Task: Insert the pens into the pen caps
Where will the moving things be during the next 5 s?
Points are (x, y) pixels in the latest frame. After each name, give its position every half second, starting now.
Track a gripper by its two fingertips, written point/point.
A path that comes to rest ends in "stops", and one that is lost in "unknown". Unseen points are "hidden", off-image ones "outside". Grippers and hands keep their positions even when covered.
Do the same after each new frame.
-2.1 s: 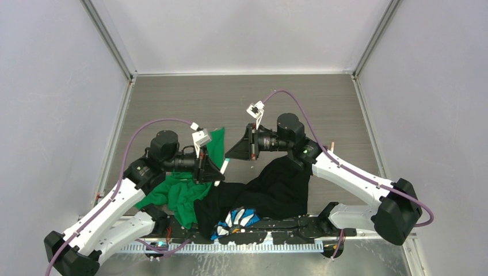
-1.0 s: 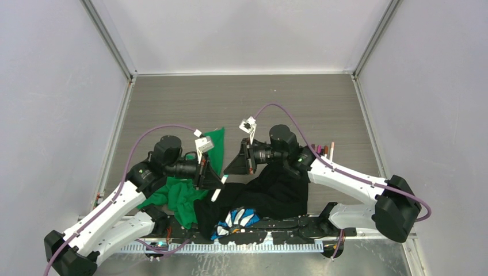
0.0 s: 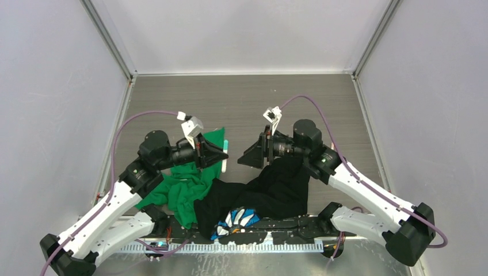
white pen with teal cap: (225, 156) (224, 144) (223, 143) (227, 135) (233, 133) (234, 150) (233, 155) (231, 153) (231, 159) stops
robot's left gripper: (227, 152)/(228, 154) (225, 139)/(225, 140) (226, 140)/(227, 141) (223, 140)/(229, 150) (212, 128)/(223, 141) (220, 135)/(226, 143) (223, 137)/(226, 142) (223, 142)/(225, 145) (223, 144)/(225, 147) stops
robot's right gripper: (238, 160)/(244, 153) (225, 164)/(229, 152) (222, 155)/(225, 148) (221, 149)/(222, 146) (233, 150)/(234, 148) (237, 164)/(237, 161) (235, 167)/(235, 164) stops

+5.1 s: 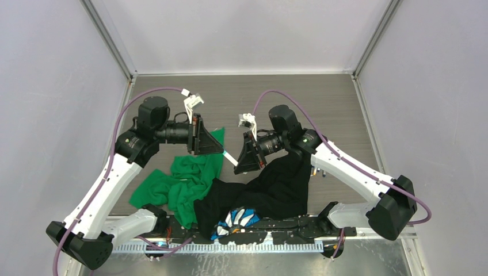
white pen with teal cap: (230, 158) (230, 159) (235, 166) (240, 172) (243, 176) (244, 177) (245, 177) (245, 177) (246, 176) (245, 174) (242, 157)
robot's left gripper: (223, 148)/(224, 150) (224, 150)/(224, 151) (230, 155)/(231, 156) (237, 162)/(238, 164) (236, 166)/(236, 168) (239, 167)/(239, 168) (237, 169)/(238, 170) (239, 170)/(240, 172) (240, 171)/(241, 172) (242, 171)/(243, 172) (236, 163)/(241, 178)
robot's right gripper: (234, 171)/(234, 168) (234, 171)/(234, 169) (237, 176)/(237, 173) (240, 184)/(240, 181) (243, 184)/(243, 181) (243, 186)/(243, 183) (244, 184)/(244, 182) (246, 183)/(246, 181) (246, 183)/(247, 180) (245, 182)/(246, 179) (235, 160)/(236, 157)

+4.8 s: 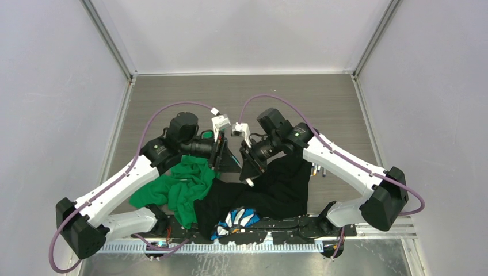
white pen with teal cap: (243, 172) (241, 134) (239, 118) (238, 117) (237, 122) (238, 129) (237, 137) (236, 139) (237, 145) (239, 152) (237, 155)
robot's left gripper: (240, 167)/(242, 172) (224, 150)/(233, 166) (229, 142)/(240, 148) (236, 133)/(239, 135) (239, 137)/(239, 138) (239, 146)/(239, 146) (239, 148)/(239, 149) (237, 149)/(238, 149) (235, 153)/(236, 154) (240, 161)/(241, 162) (237, 165)/(238, 165)
robot's right gripper: (240, 176)/(241, 173) (236, 141)/(237, 138) (231, 122)/(233, 120) (229, 124)/(230, 122) (230, 127)/(232, 123) (239, 120)/(242, 113) (239, 118)/(240, 116) (238, 121)/(239, 120) (237, 129)/(239, 129) (239, 136)/(241, 135) (236, 141)/(238, 140)

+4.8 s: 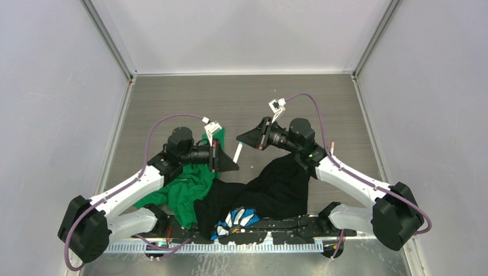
white pen with teal cap: (237, 154) (235, 159) (233, 162) (231, 162) (230, 163) (228, 166) (226, 166) (228, 157) (229, 148) stops
robot's left gripper: (238, 164)/(238, 165) (235, 170)/(235, 170) (234, 171)/(234, 172) (233, 169)/(233, 169) (230, 173)/(231, 174) (230, 171)/(230, 171) (227, 168)/(228, 169) (228, 154)/(229, 156) (227, 150)/(228, 151) (229, 154)/(230, 156) (230, 155)/(230, 156)
robot's right gripper: (237, 139)/(238, 139) (235, 146)/(236, 146) (233, 148)/(234, 147) (232, 146)/(233, 146) (228, 152)/(229, 152) (227, 152)/(228, 151) (228, 152)/(229, 150) (232, 166)/(236, 161) (245, 149)/(253, 140) (237, 136)/(243, 127) (232, 141)/(235, 136)

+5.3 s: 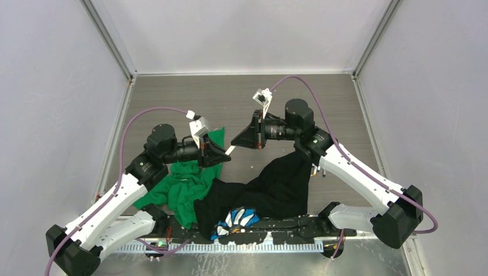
white pen with teal cap: (231, 149) (231, 149) (231, 152) (229, 156) (229, 154) (228, 156) (228, 158) (225, 162) (222, 165) (220, 165) (236, 152)

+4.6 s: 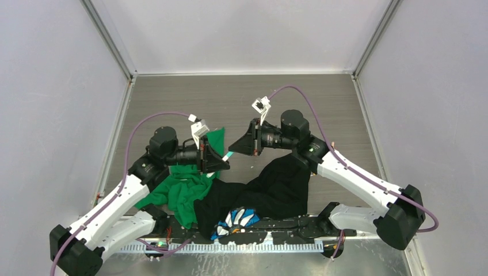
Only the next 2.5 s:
white pen with teal cap: (220, 164) (242, 148) (280, 136) (298, 142) (297, 149) (297, 149)
robot's left gripper: (229, 163)/(229, 164) (223, 151)/(230, 166) (175, 123)/(197, 128) (170, 127)/(192, 132) (162, 128)/(182, 121) (146, 146)/(166, 139)
robot's right gripper: (230, 147)/(231, 146) (239, 139)/(241, 138) (293, 114)/(296, 114) (307, 138)/(314, 144) (321, 118)/(337, 124) (322, 135)/(339, 141)

